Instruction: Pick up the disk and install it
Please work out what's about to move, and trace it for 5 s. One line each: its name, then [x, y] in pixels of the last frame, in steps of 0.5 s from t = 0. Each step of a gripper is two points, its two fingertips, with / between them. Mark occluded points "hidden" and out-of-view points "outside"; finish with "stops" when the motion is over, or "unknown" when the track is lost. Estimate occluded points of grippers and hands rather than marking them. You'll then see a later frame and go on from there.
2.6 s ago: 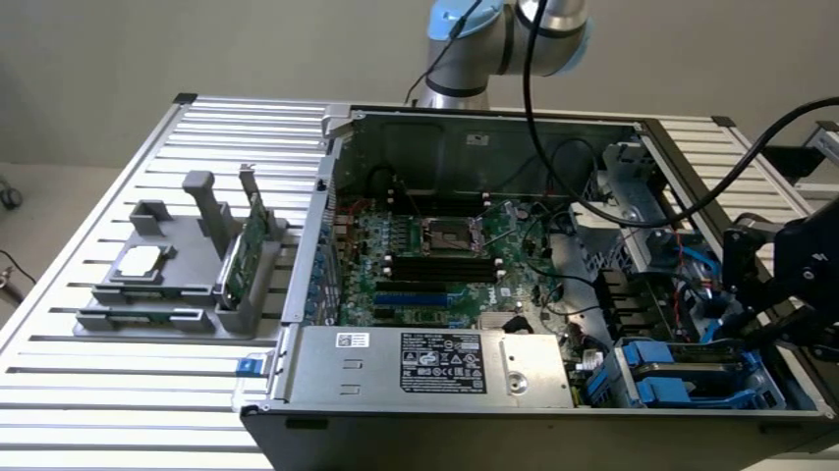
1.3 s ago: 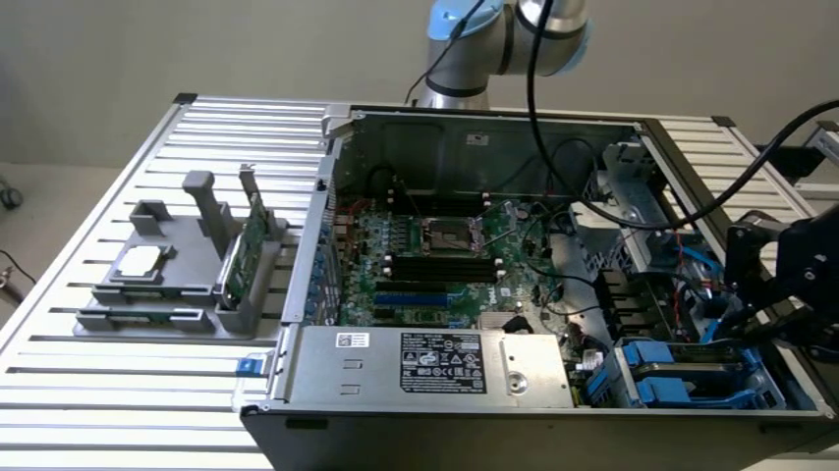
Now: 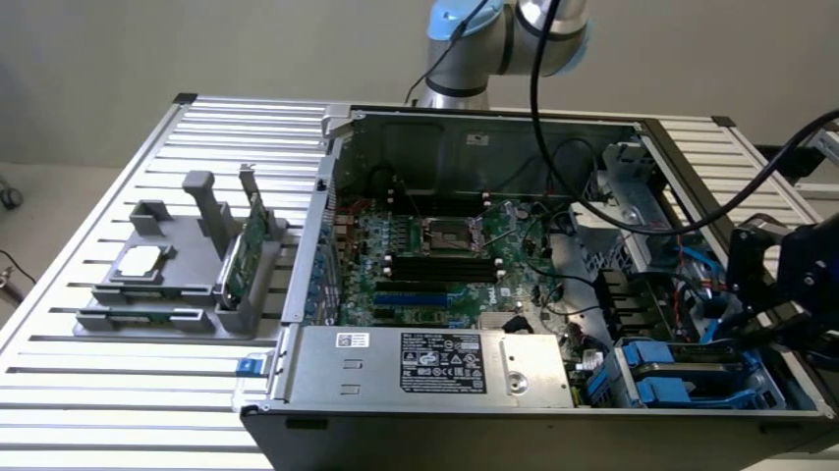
gripper: [749, 350]/[733, 334] [748, 350]/[732, 333] [750, 351]/[734, 334] [750, 351]/[734, 334] [748, 352]/[732, 335] [748, 353]/[732, 336] [747, 351]/[731, 335] [741, 346]/[733, 337] [739, 343]/[732, 335] [734, 338]/[727, 331] [724, 333]/[718, 326]

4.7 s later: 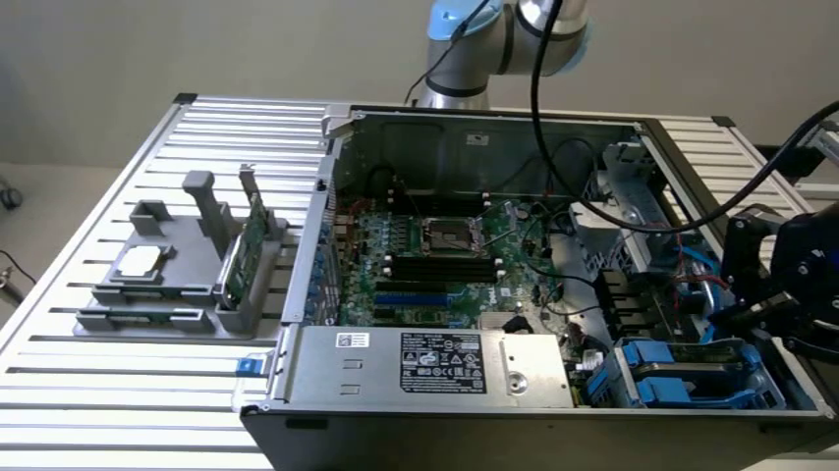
blue cable: [703, 290] [695, 289] [682, 287] [680, 288] [683, 289] [687, 289] [691, 289] [695, 290] stops
gripper: [730, 336]/[724, 328] [717, 333]/[711, 326] [703, 333]/[697, 326] [705, 334]/[699, 327] [709, 340]/[703, 332] [712, 344]/[706, 336] [716, 347]/[710, 339] [720, 351]/[714, 343] [723, 354]/[717, 345] [721, 356]/[716, 348] [715, 357]/[710, 348]

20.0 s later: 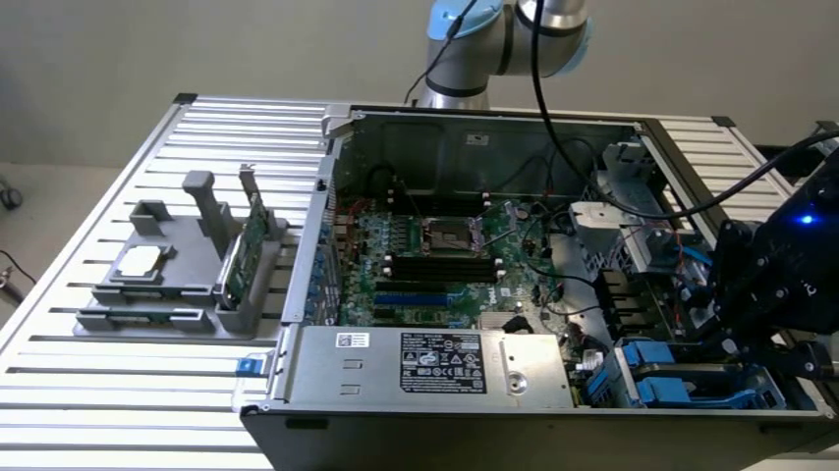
gripper: [712, 359]/[709, 351] [712, 359]/[708, 351] [713, 358]/[709, 349] [726, 353]/[718, 335] [743, 340]/[733, 321] [745, 333]/[735, 314] [724, 331]/[716, 313] [701, 329]/[693, 311] stops

